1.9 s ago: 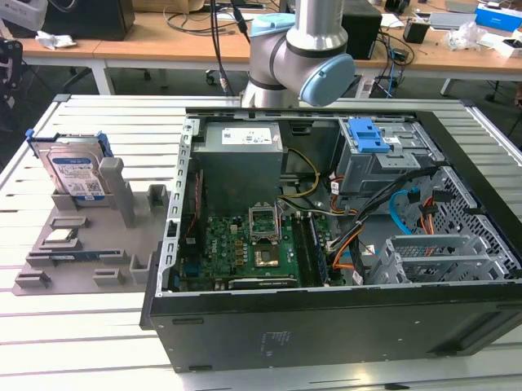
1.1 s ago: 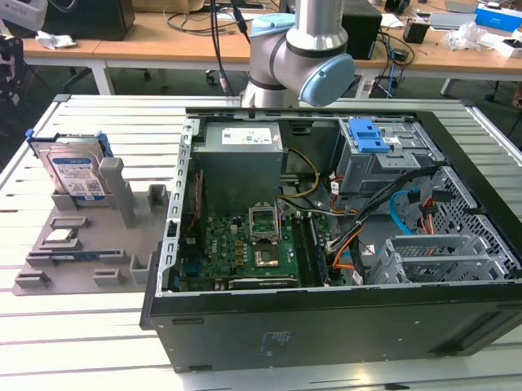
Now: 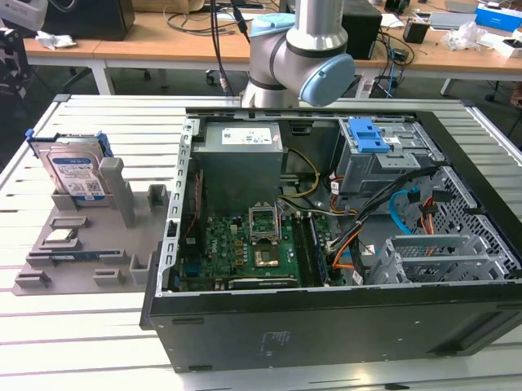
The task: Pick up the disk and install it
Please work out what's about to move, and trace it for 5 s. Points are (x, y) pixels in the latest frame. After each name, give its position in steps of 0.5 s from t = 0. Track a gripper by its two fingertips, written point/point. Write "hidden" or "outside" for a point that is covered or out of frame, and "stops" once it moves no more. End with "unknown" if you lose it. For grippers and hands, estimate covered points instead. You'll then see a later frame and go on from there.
gripper: (37, 139)/(17, 160) (39, 137)/(19, 157) (42, 132)/(22, 152) (43, 130)/(24, 150) (45, 128)/(25, 148) (46, 126)/(27, 145) (48, 125)/(29, 144) (51, 128)/(32, 147) (53, 130)/(35, 149) (54, 131)/(36, 150) (56, 133)/(38, 151)

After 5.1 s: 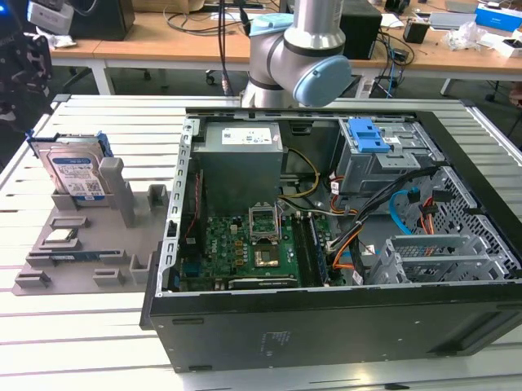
gripper: (57, 133)/(39, 152) (59, 135)/(41, 153) (60, 137)/(44, 156) (60, 139)/(46, 158) (60, 141)/(49, 160) (61, 143)/(52, 162) (64, 148)/(56, 166) (67, 151)/(59, 170) (70, 156)/(63, 175) (72, 160)/(65, 179) (75, 165)/(68, 183)

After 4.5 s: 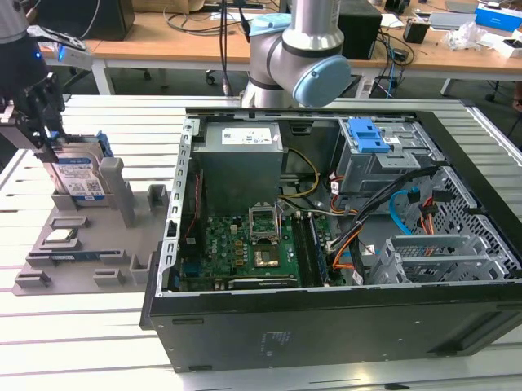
gripper: (72, 160)/(65, 179) (75, 165)/(68, 183) (78, 168)/(71, 187) (79, 166)/(73, 185) (79, 167)/(73, 185) (79, 169)/(73, 183) (78, 171)/(74, 182) (78, 171)/(74, 182) (78, 171)/(74, 182) (78, 170)/(74, 181) (77, 167)/(73, 178)

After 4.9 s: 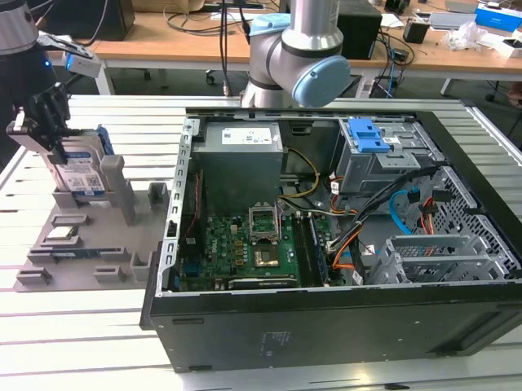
hard disk in blue caddy: (76, 163) (75, 159) (73, 154) (71, 148) (70, 145) (69, 140) (67, 135) (65, 130) (62, 123) (60, 118) (58, 112)
gripper: (77, 167)/(73, 178) (76, 164)/(71, 175) (73, 158)/(68, 169) (70, 153)/(66, 164) (68, 150)/(64, 160) (66, 144)/(61, 155) (63, 139)/(59, 150) (61, 134)/(56, 145) (59, 129)/(54, 139) (56, 123)/(51, 134) (53, 117)/(48, 128)

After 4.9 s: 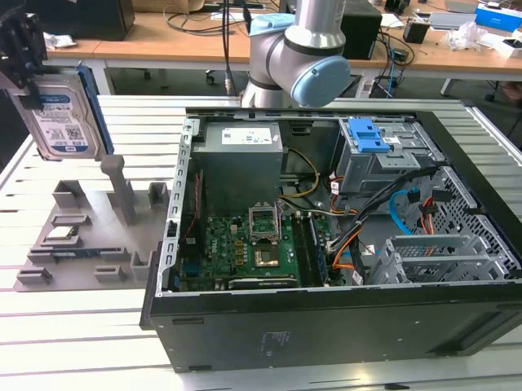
hard disk in blue caddy: (59, 113) (57, 108) (54, 102) (52, 93) (49, 83) (46, 75) (44, 66) (41, 58) (37, 47) (34, 37) (31, 29)
gripper: (54, 119)/(49, 130) (51, 112)/(45, 123) (49, 108)/(43, 118) (45, 100)/(39, 110) (40, 90)/(34, 100) (36, 80)/(29, 91) (33, 73)/(25, 83) (29, 65)/(21, 75) (24, 54)/(16, 63) (20, 45)/(11, 55) (15, 36)/(7, 46)

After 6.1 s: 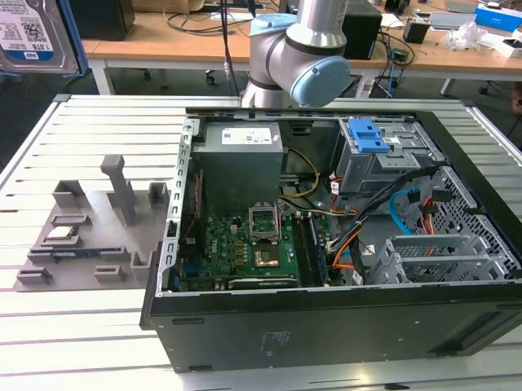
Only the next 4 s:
hard disk in blue caddy: (24, 10) (29, 15) (34, 21) (33, 18) (33, 14) (32, 10) (31, 6) stops
gripper: (5, 15)/outside (0, 4)/outside outside outside outside outside outside outside outside

